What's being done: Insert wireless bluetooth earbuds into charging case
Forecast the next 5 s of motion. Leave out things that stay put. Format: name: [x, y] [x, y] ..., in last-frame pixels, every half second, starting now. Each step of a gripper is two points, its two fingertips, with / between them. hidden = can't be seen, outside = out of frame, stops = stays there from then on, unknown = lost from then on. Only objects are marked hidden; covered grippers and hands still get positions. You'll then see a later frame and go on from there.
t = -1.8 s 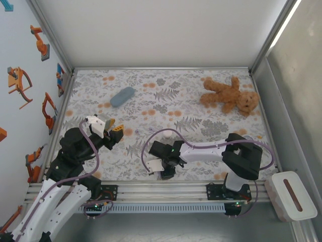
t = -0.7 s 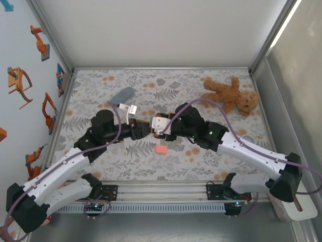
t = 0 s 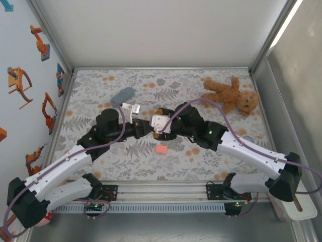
purple earbud charging case: [152, 123] [141, 116] [133, 120] [134, 121] [134, 122] [137, 123] [148, 122] [155, 123] [160, 127] [158, 131] [156, 132]
robot's left gripper: [154, 124]/[155, 124] [139, 118]/[140, 117] [132, 122]/[132, 120] [134, 124]/[134, 121] [134, 124]/[134, 121] [134, 123]/[133, 120] [127, 128]/[127, 117] [126, 117]/[137, 123] [149, 127]/[152, 141] [152, 127]/[154, 139] [154, 129]/[155, 137]
robot's right gripper: [152, 131]/[155, 114] [155, 131]/[160, 112] [145, 129]/[148, 110] [138, 128]/[139, 114] [136, 125]/[136, 117] [136, 123]/[136, 119] [145, 125]/[146, 121] [165, 124]/[166, 120] [165, 129]/[165, 125] [160, 134]/[160, 131] [159, 134]/[158, 131]

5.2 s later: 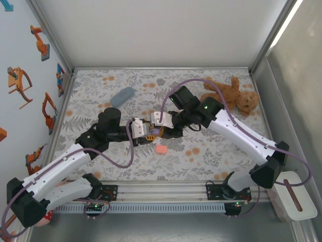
purple earbud charging case: [155, 132] [155, 132] [154, 131] [151, 124] [150, 124] [150, 126] [150, 128] [150, 131] [150, 129] [146, 128] [143, 127]
robot's left gripper: [155, 129]/[156, 136] [156, 131]/[156, 135] [153, 131]/[154, 135] [149, 124]/[151, 128] [149, 123]/[150, 127] [149, 123]/[150, 127] [144, 124]/[148, 136] [149, 127]/[150, 135] [149, 130]/[150, 134] [146, 129]/[147, 133] [141, 127]/[143, 131]
robot's right gripper: [158, 134]/[158, 131] [158, 134]/[158, 131] [165, 138]/[165, 124] [157, 133]/[158, 118] [154, 128]/[154, 118] [153, 127]/[153, 123] [156, 128]/[156, 125] [154, 133]/[154, 130] [154, 132]/[153, 128] [156, 135]/[156, 118] [152, 135]/[153, 113]

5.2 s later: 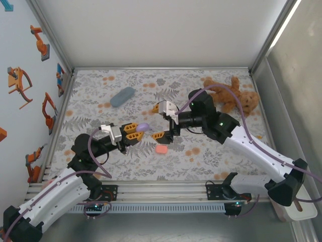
purple earbud charging case: [142, 127] [143, 127] [143, 127] [143, 127] [138, 131] [133, 135] stops
robot's left gripper: [141, 128]/[143, 131] [143, 130]/[144, 133] [143, 129]/[144, 132] [144, 129]/[145, 133] [137, 133]/[138, 137] [132, 137]/[133, 141] stops
robot's right gripper: [150, 135]/[151, 113] [146, 131]/[147, 113] [145, 125]/[147, 108] [145, 122]/[148, 105] [153, 104]/[162, 96] [142, 115]/[149, 112] [134, 126]/[141, 124] [132, 130]/[138, 128] [133, 132]/[138, 130] [135, 132]/[138, 130] [137, 133]/[139, 131]

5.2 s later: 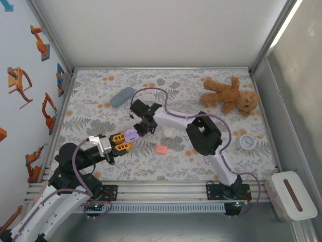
purple earbud charging case: [131, 135] [133, 133] [143, 127] [147, 124] [150, 122] [149, 122] [149, 123] [149, 123] [150, 123] [150, 124] [144, 126]
small purple earbud: hidden hidden hidden hidden [150, 122] [149, 123] hidden hidden hidden [149, 126] [143, 128]
robot's left gripper: [130, 137]/[131, 141] [132, 135]/[134, 138] [142, 131]/[143, 134] [150, 127]/[151, 130] [152, 125]/[153, 128] [151, 125]/[152, 128] [151, 126]/[152, 129] [151, 126]/[152, 129] [151, 126]/[152, 129] [150, 127]/[151, 130] [144, 129]/[145, 132]
robot's right gripper: [139, 132]/[142, 131] [150, 113]/[152, 111] [159, 103]/[161, 100] [153, 113]/[154, 110] [148, 119]/[149, 116] [148, 119]/[149, 116] [147, 121]/[148, 117] [146, 123]/[147, 120] [145, 125]/[147, 116] [151, 109]/[160, 94] [165, 96]/[177, 91]

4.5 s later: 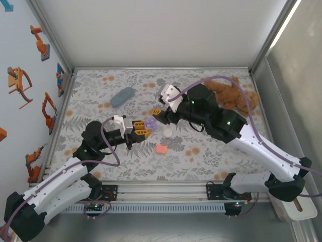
purple earbud charging case: [150, 124] [144, 126] [138, 131] [135, 133] [135, 133] [135, 133] [135, 133] [139, 130] [142, 128] [153, 118] [157, 108]
small purple earbud: [149, 126] [143, 128] [137, 133] [134, 135] [134, 135] [134, 135] [134, 135] [137, 132] [140, 130] [151, 120] [156, 110]
robot's left gripper: [150, 127]/[151, 130] [143, 129]/[145, 132] [137, 133]/[138, 137] [134, 135]/[136, 139] [134, 135]/[136, 139] [134, 135]/[136, 138] [134, 135]/[136, 138] [134, 134]/[136, 138] [141, 131]/[143, 134] [153, 121]/[154, 124] [157, 111]/[159, 114]
robot's right gripper: [152, 108]/[161, 93] [165, 97]/[176, 91] [158, 114]/[166, 113] [148, 127]/[155, 125] [147, 129]/[153, 126] [148, 130]/[152, 129] [149, 130]/[152, 128] [151, 125]/[153, 124] [160, 104]/[163, 104] [165, 94]/[168, 94] [163, 98]/[165, 97]

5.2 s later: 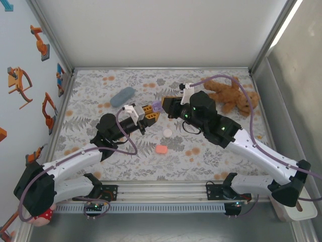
purple earbud charging case: [158, 106] [158, 106] [158, 106] [158, 106] [158, 106] [158, 105] [158, 105] [157, 108] [153, 109] stops
robot's right gripper: [162, 98]/[164, 98] [158, 100]/[160, 100] [157, 102]/[160, 102] [157, 102]/[159, 102] [156, 102]/[160, 102] [156, 102]/[160, 102] [158, 101]/[164, 101] [162, 98]/[177, 92] [156, 107]/[168, 102] [148, 110]/[156, 107] [147, 110]/[153, 107]

